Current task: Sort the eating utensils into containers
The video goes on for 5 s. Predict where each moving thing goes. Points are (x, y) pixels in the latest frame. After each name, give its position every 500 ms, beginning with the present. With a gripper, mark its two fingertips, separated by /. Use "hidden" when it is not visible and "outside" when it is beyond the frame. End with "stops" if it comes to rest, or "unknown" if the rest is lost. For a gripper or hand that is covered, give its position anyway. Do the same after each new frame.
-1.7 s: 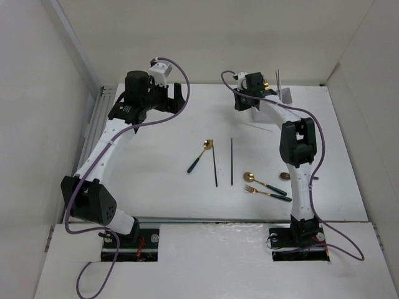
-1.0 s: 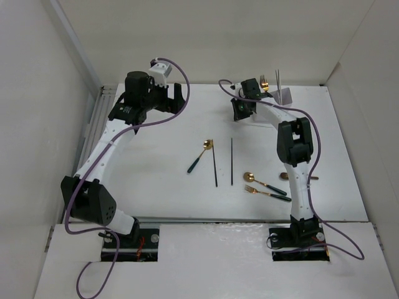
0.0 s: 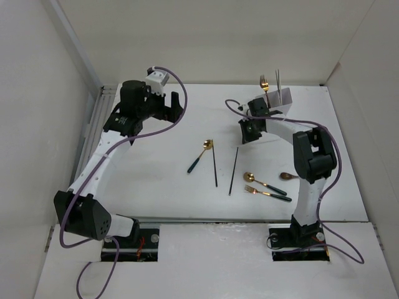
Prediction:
white chopstick: (257, 143) (259, 148) (259, 149) (259, 149) (259, 149) (259, 149) (259, 149) (258, 147) (257, 134) hidden (289, 73)
black chopstick: (234, 171) (234, 174) (234, 175) (234, 175) (234, 175) (234, 175) (234, 181) (233, 194) stops
robot's left gripper: (163, 102)/(183, 109) (162, 104)/(183, 112) (160, 107)/(181, 116) (157, 108)/(179, 117) (156, 107)/(177, 115) (151, 106)/(173, 115) (148, 105)/(171, 114) (147, 104)/(170, 114) (148, 105)/(171, 114) (150, 106)/(172, 115) (151, 107)/(173, 116)
robot's right gripper: (243, 143)/(243, 143) (249, 130)/(259, 133) (256, 139)/(260, 145) (262, 146)/(265, 153) (262, 146)/(265, 152) (259, 148)/(260, 152) (255, 153)/(255, 153) (256, 150)/(256, 150) (261, 134)/(261, 134) (286, 79)/(286, 79) (288, 75)/(288, 75)

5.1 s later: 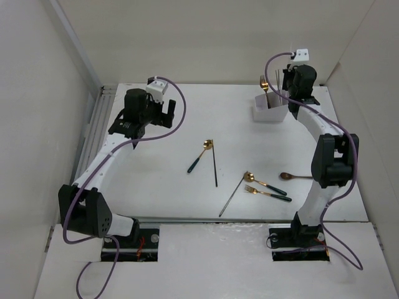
white chopstick: (289, 73) (286, 88) (285, 95) (284, 96) (284, 96) (284, 96) (284, 96) (284, 96) (284, 96) hidden (284, 96)
black chopstick: (233, 194) (233, 194) (233, 194) (233, 194) (233, 194) (233, 194) (232, 193) (227, 182) (236, 137) (270, 79) (284, 72)
robot's left gripper: (152, 107)/(173, 115) (152, 107)/(173, 114) (146, 113)/(169, 117) (154, 131)/(177, 135) (143, 131)/(166, 133) (142, 133)/(164, 134) (142, 134)/(164, 134) (140, 133)/(162, 133) (139, 133)/(161, 132) (146, 109)/(168, 112) (155, 99)/(176, 102)
robot's right gripper: (288, 75)/(288, 75) (280, 87)/(290, 86) (238, 95)/(263, 93) (223, 177)/(240, 175) (231, 189)/(244, 192) (230, 192)/(239, 195) (231, 192)/(231, 192) (230, 182)/(230, 182) (233, 138)/(233, 138) (281, 67)/(281, 67) (282, 68)/(282, 68)

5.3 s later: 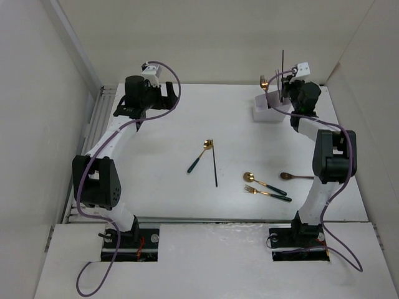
black chopstick: (282, 77) (281, 88) (280, 92) stops
black chopstick: (214, 163) (214, 163) (214, 163) (214, 163) (216, 163) (229, 164) (249, 130) (273, 88) (283, 76) (282, 88) (282, 92)
robot's left gripper: (158, 96)/(178, 99) (158, 95)/(178, 98) (149, 102)/(170, 105) (151, 127)/(174, 130) (153, 131)/(176, 136) (152, 130)/(175, 134) (152, 131)/(176, 135) (161, 121)/(183, 127) (170, 110)/(192, 117) (176, 114)/(195, 124) (185, 139)/(197, 151)
robot's right gripper: (282, 78)/(282, 78) (279, 85)/(290, 83) (250, 66)/(269, 62) (207, 154)/(221, 149) (213, 158)/(217, 157) (224, 158)/(224, 158) (244, 127)/(244, 127) (281, 62)/(281, 62) (286, 65)/(286, 65) (280, 88)/(281, 88) (282, 77)/(293, 75)

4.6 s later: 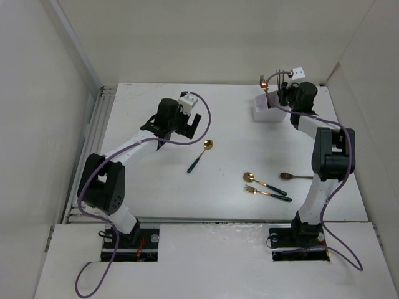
gold spoon with green handle: (200, 156) (200, 156) (200, 156) (201, 156) (206, 145) (235, 89) (247, 79) (250, 82) (248, 82) (248, 82) (264, 76)
robot's left gripper: (177, 118)/(195, 128) (186, 140)/(198, 153) (193, 149)/(203, 161) (195, 156)/(201, 163) (200, 155)/(201, 156) (232, 94)/(233, 95) (246, 84)/(247, 85) (246, 90)/(247, 91) (246, 89)/(247, 90) (233, 87)/(246, 102) (195, 88)/(215, 98)
robot's right gripper: (278, 91)/(281, 91) (286, 70)/(298, 68) (282, 77)/(297, 73) (284, 77)/(300, 73) (287, 77)/(304, 73) (275, 87)/(292, 76) (243, 106)/(248, 90) (237, 104)/(239, 95) (238, 97)/(238, 94) (242, 90)/(243, 88) (260, 89)/(262, 88)

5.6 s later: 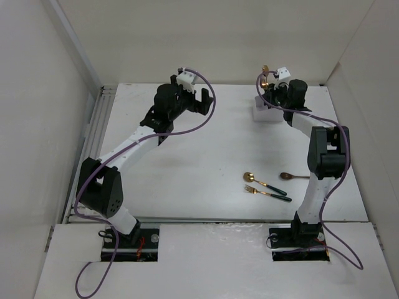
gold spoon with green handle: (265, 86) (261, 91) (257, 96) stops
brown wooden spoon: (299, 177) (299, 177) (299, 177) (299, 177) (299, 177) (299, 177) (299, 177) (299, 174) (277, 129) (256, 90) (259, 89)
robot's left gripper: (193, 88)/(213, 98) (192, 89)/(212, 99) (191, 91)/(211, 100) (183, 94)/(205, 103) (161, 100)/(184, 107) (142, 102)/(165, 108) stops
robot's right gripper: (263, 95)/(265, 94) (261, 97)/(263, 97) (259, 99)/(264, 97) (262, 97)/(275, 92) (290, 139)/(300, 124) (297, 174)/(300, 157) (295, 186)/(296, 174) (295, 174)/(295, 174) (274, 117)/(274, 117) (248, 86)/(248, 86) (255, 82)/(255, 82)

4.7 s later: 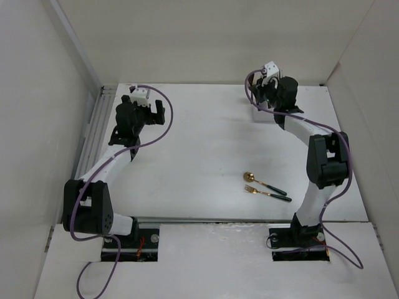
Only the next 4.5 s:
brown wooden spoon: (256, 92) (261, 87) (262, 92) (257, 99) stops
gold spoon with green handle: (264, 184) (264, 184) (264, 184) (264, 184) (264, 184) (264, 184) (266, 182) (262, 168) (259, 94) (260, 82)
robot's left gripper: (142, 104)/(164, 108) (142, 104)/(164, 107) (142, 104)/(164, 107) (143, 104)/(165, 108) (144, 105)/(168, 111) (145, 111)/(168, 117) (145, 111)/(168, 118) (146, 113)/(168, 119) (142, 110)/(164, 116) (143, 108)/(164, 112)
robot's right gripper: (250, 87)/(250, 87) (260, 83)/(260, 83) (262, 90)/(264, 89) (259, 97)/(270, 91) (260, 172)/(263, 160) (265, 187)/(267, 176) (268, 187)/(270, 180) (268, 179)/(268, 178) (256, 87)/(256, 87) (254, 85)/(255, 85)

